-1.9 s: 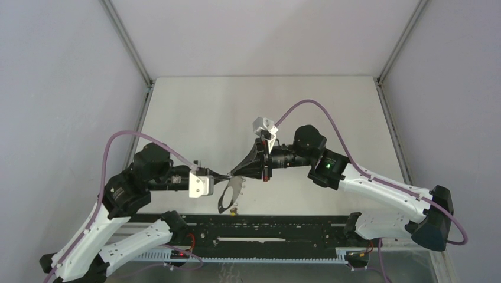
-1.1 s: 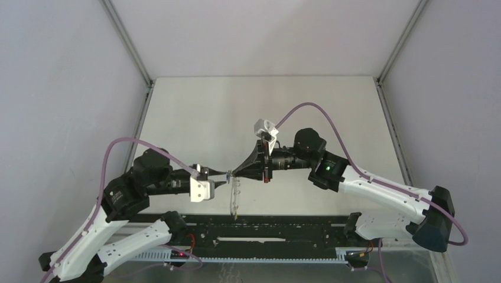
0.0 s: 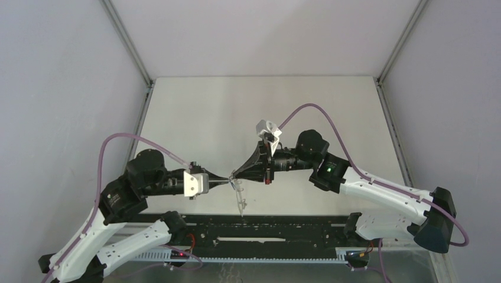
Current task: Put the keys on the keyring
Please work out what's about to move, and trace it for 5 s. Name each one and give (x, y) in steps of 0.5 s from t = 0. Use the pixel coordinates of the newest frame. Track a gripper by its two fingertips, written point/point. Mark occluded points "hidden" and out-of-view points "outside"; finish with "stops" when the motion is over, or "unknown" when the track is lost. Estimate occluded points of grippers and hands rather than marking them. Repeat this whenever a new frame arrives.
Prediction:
large metal keyring plate: (238, 195) (237, 195) (237, 198) (235, 200) (235, 198) (236, 194) (237, 190) (239, 191) (242, 192) (244, 183) (243, 184)
key with blue tag: (233, 184) (231, 186) (231, 186) hidden hidden hidden hidden hidden (232, 181) (233, 174) (233, 174)
robot's left gripper: (229, 180)/(229, 181) (231, 175)/(232, 186) (235, 182)/(235, 186) (235, 185)/(235, 185) (232, 182)/(232, 182) (232, 174)/(232, 174) (233, 174)/(233, 174) (232, 175)/(232, 176) (231, 167)/(231, 178) (226, 152)/(228, 170) (228, 156)/(229, 168)
robot's right gripper: (233, 174)/(233, 174) (234, 174)/(234, 174) (234, 177)/(234, 177) (233, 181)/(233, 181) (240, 175)/(240, 157) (235, 180)/(236, 169) (232, 175)/(233, 169) (234, 174)/(234, 174) (239, 174)/(239, 174) (239, 166)/(239, 166) (239, 166)/(239, 166)

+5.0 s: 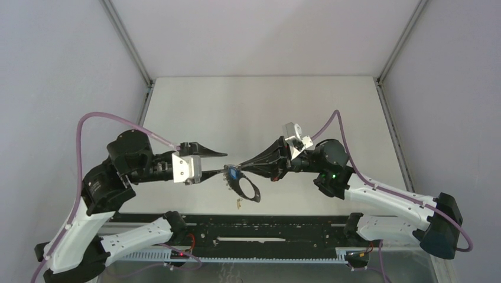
key with blue tag: (233, 174) (233, 177) (233, 176) (232, 176) (232, 177) (233, 178) (233, 180) (233, 185) (234, 185) (232, 178) (237, 179)
key with yellow tag: (239, 203) (248, 196) (245, 196) (243, 196) (239, 186) (234, 161) (238, 187) (240, 204) (242, 210) (242, 203) (241, 191)
robot's left gripper: (228, 156)/(229, 169) (234, 165)/(234, 171) (233, 170)/(233, 170) (230, 172)/(230, 172) (232, 173)/(232, 173) (232, 167)/(230, 178) (226, 165)/(228, 174) (234, 175)/(234, 175) (234, 173)/(235, 182) (227, 169)/(227, 169) (236, 171)/(236, 171)

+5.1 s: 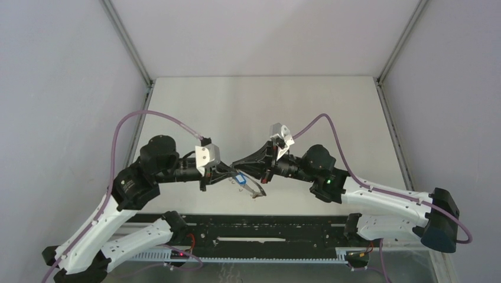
large metal keyring plate: (247, 183) (243, 182) (244, 182) (245, 183) (245, 175) (243, 165) (247, 164) (239, 163) (242, 167) (237, 149) (242, 144)
key with blue tag: (240, 179) (233, 179) (237, 178) (240, 177) (240, 167) (239, 154) (241, 153) (238, 156) (240, 160) (241, 145) (255, 141)
key with yellow tag: (242, 191) (238, 195) (243, 194) (249, 192) (244, 188) (239, 182) (254, 187) hidden (247, 191) hidden hidden
robot's left gripper: (238, 172)/(238, 172) (236, 172)/(236, 172) (230, 163)/(231, 184) (233, 171)/(234, 191) (243, 166)/(248, 187) (242, 161)/(247, 172) (249, 164)/(253, 186) (242, 158)/(253, 176) (244, 165)/(244, 165) (235, 142)/(235, 142) (242, 135)/(242, 135)
robot's right gripper: (232, 165)/(232, 165) (231, 166)/(231, 166) (237, 169)/(237, 169) (241, 165)/(241, 165) (242, 147)/(242, 147) (240, 143)/(240, 143) (241, 143)/(241, 143) (241, 143)/(241, 143) (241, 146)/(241, 146) (253, 137)/(270, 128) (283, 146)/(303, 142)

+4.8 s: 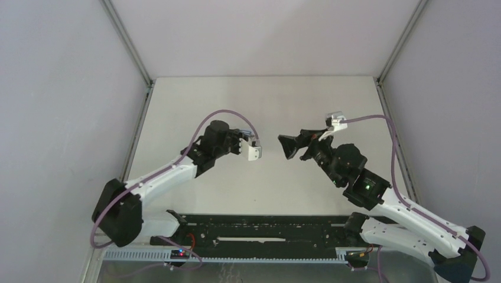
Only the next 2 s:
large metal keyring plate: (239, 138) (247, 155) (249, 158) stops
key with blue tag: (247, 133) (273, 159) (278, 162) stops
robot's left gripper: (239, 130)/(239, 131) (252, 148)/(250, 154) (247, 160)/(246, 181) (184, 111)/(203, 121) (178, 138)/(198, 141)
robot's right gripper: (280, 136)/(300, 131) (291, 150)/(311, 148) (293, 149)/(312, 148) (324, 134)/(345, 140) (339, 141)/(360, 148)

